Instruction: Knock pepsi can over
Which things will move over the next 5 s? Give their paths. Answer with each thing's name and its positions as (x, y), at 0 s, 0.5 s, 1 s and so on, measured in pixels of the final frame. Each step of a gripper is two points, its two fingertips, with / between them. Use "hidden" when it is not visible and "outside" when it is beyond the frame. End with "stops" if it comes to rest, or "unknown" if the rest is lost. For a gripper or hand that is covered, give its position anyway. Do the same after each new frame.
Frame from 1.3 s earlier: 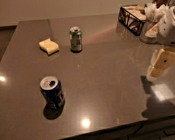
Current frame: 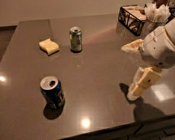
blue Pepsi can: (53, 92) (53, 92) (53, 92) (53, 92) (53, 92) (53, 92) (54, 90) (56, 87) (63, 78) (74, 74) (84, 70)
robot gripper with beige fingers: (131, 98)/(122, 49) (108, 108)/(103, 55) (86, 112)/(85, 59) (71, 113)/(73, 61) (58, 113)/(64, 63) (49, 110)/(55, 67) (48, 104)/(52, 70) (50, 95)/(53, 72) (58, 86)/(60, 66) (69, 82)/(71, 64) (81, 78)/(81, 62)

